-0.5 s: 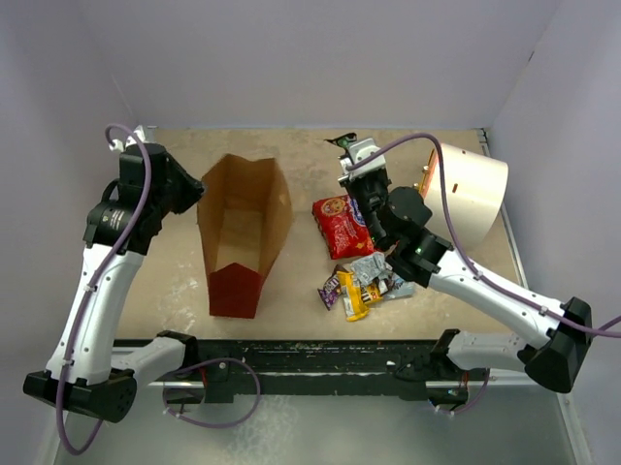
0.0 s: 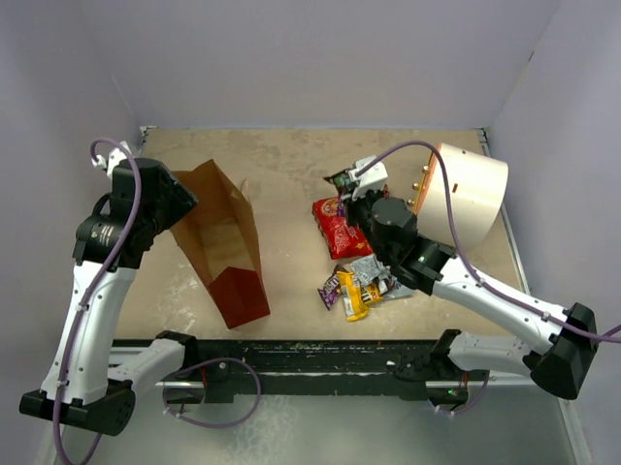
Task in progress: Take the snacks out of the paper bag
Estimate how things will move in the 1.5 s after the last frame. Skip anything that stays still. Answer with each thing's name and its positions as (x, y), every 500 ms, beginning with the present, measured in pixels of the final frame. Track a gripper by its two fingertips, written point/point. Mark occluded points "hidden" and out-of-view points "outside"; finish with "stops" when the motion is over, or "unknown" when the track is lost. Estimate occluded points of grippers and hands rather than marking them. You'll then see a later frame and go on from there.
dark purple candy packet: (341, 189) (356, 258) (357, 263) (353, 262)
robot's left gripper: (174, 209)/(191, 195) (155, 210)/(186, 185) (145, 210)/(177, 185) (146, 194)/(182, 179)
robot's right gripper: (345, 186)/(346, 186) (360, 250)/(361, 250) (354, 253)/(381, 251) (366, 206)/(404, 206)

